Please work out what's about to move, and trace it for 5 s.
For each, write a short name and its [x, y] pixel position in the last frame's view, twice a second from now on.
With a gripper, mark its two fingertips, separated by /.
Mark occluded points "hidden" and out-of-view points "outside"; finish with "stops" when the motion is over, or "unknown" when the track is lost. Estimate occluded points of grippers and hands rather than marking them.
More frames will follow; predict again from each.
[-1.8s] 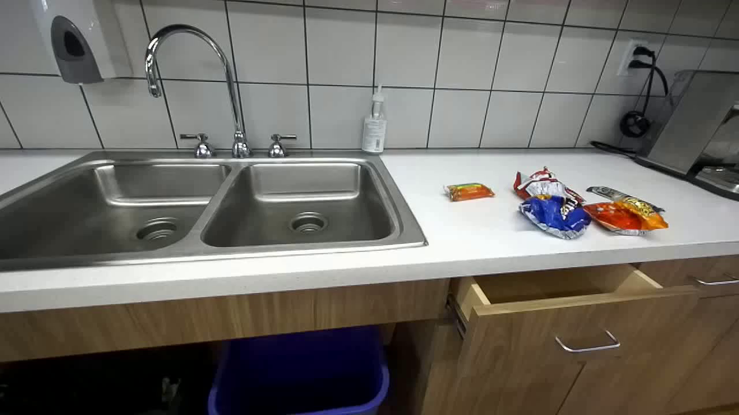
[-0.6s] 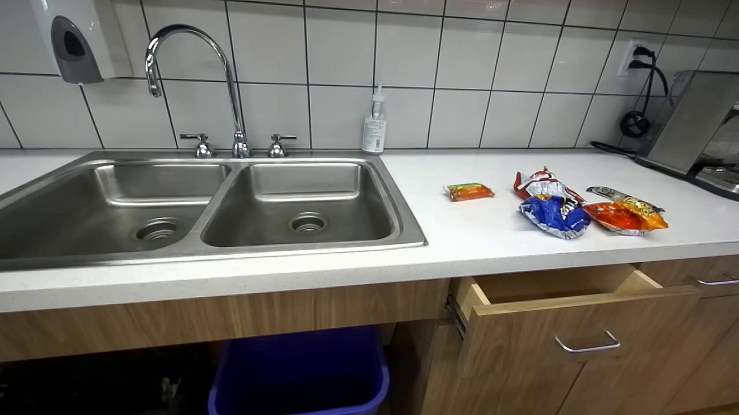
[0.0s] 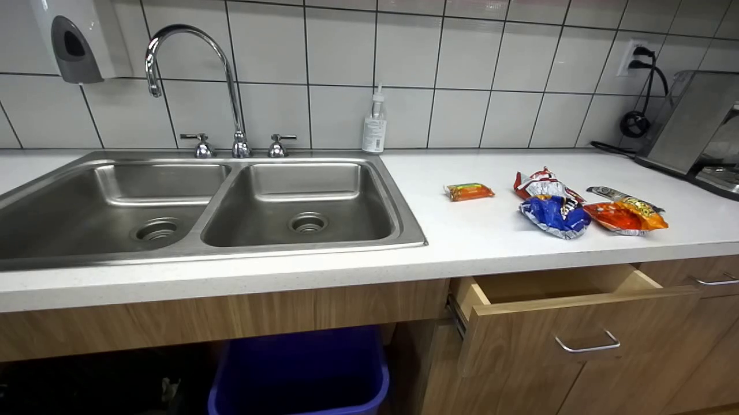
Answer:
gripper: outside outside outside/[705, 178] [719, 191]/[678, 202] [699, 216]/[658, 228] [684, 234]/[643, 247] [671, 246]/[630, 261] [661, 258]/[616, 271] [651, 270]/[607, 282] [641, 280]/[598, 291] [624, 288]/[581, 296]

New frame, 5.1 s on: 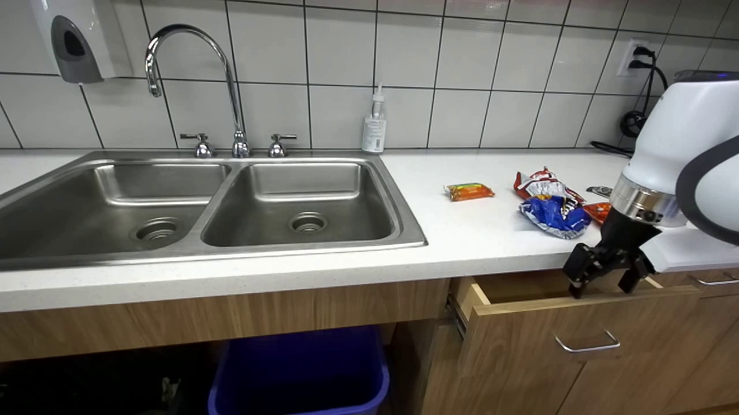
wooden drawer with metal handle: [563, 307] [563, 307] [563, 307] [563, 307] [563, 307] [564, 307] [565, 309] [567, 310] [572, 315] [580, 325] [588, 334]
gripper: [620, 289]/[576, 296] [610, 283]/[566, 287] [609, 282]/[566, 286] [609, 282]/[565, 287] [608, 282]/[564, 287] [600, 287]/[558, 292] [595, 293]/[554, 298] [596, 297]/[556, 303] [604, 306]/[563, 312] [620, 320]/[577, 328] [643, 342]/[598, 352]

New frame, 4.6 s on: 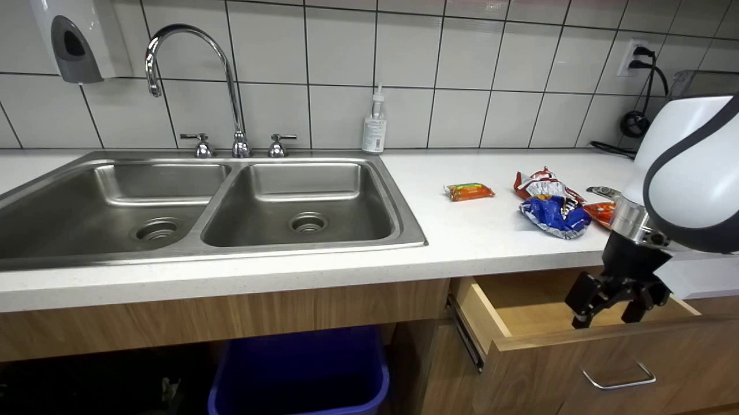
wooden drawer with metal handle: [582, 327] [590, 336] [598, 345] stops
gripper: [624, 324]/[581, 332] [647, 348]/[602, 359] [650, 354]/[605, 365] [643, 343]/[598, 353] [630, 315]/[586, 326] [619, 282]/[577, 292] [615, 254]/[572, 263] [609, 234]/[567, 241] [598, 204]/[556, 209] [589, 189]/[549, 192] [572, 182]/[534, 184]

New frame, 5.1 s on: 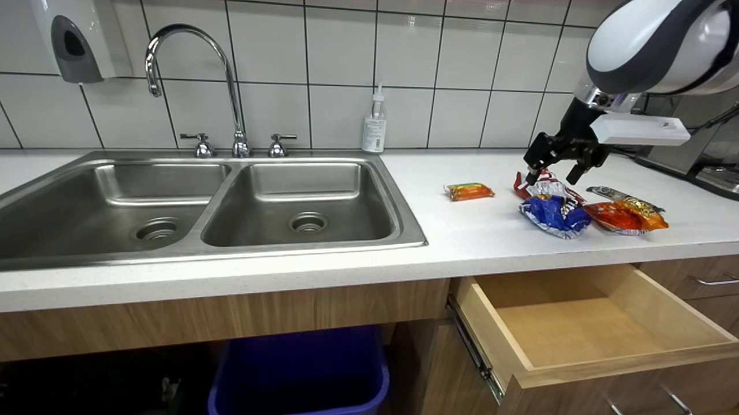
blue chip bag: [555, 216] [555, 216] [557, 216] [558, 218] [560, 221] [566, 229] [577, 239] [585, 266] [590, 310] [592, 339] [592, 339]
gripper: [568, 181]/[532, 184] [559, 188]/[524, 189] [556, 200]/[523, 203] [557, 203]/[524, 206] [557, 210]/[524, 213] [562, 217]/[527, 221] [574, 222]/[539, 227] [593, 227]/[556, 233] [607, 228]/[569, 234] [614, 217]/[575, 223] [626, 205]/[586, 209]

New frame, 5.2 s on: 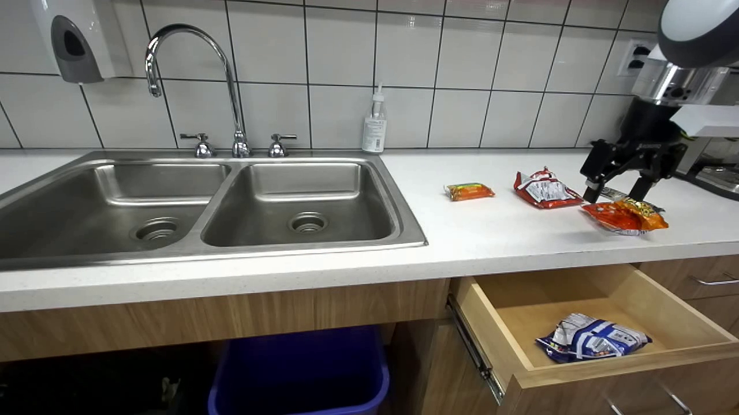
orange Cheetos bag: [626, 216] [626, 216] [626, 216] [626, 216] [626, 216] [626, 216] [626, 216] [624, 216] [619, 217] [614, 218] [612, 228]
gripper: [632, 199]/[592, 202] [650, 178]/[607, 180] [658, 167]/[615, 167] [659, 172]/[615, 169] [658, 178]/[615, 175] [652, 191]/[610, 187] [647, 203]/[606, 200] [643, 210]/[602, 206] [634, 216]/[594, 212] [625, 225]/[585, 219] [622, 233]/[581, 228]

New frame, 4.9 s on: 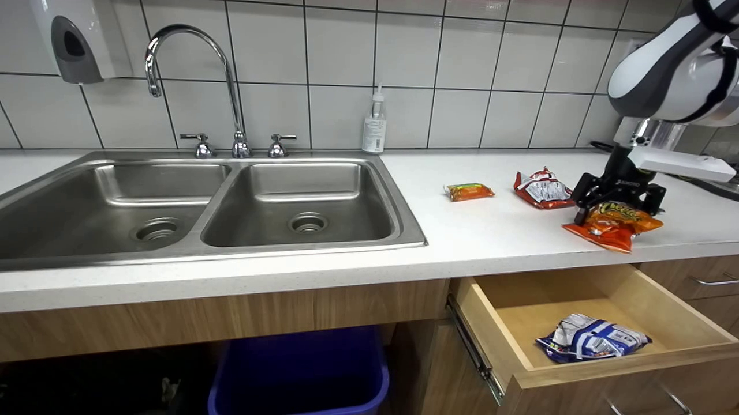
orange Cheetos bag: [612, 226] [613, 241] [578, 280] [554, 305] stops
gripper: [623, 232]/[581, 226] [625, 243]/[582, 238] [633, 253]/[590, 253] [635, 255]/[594, 258] [634, 243]/[593, 246] [627, 225]/[587, 228] [613, 199]/[575, 203] [593, 181]/[558, 185] [573, 169]/[540, 174] [557, 162]/[526, 167] [549, 165]/[520, 169]

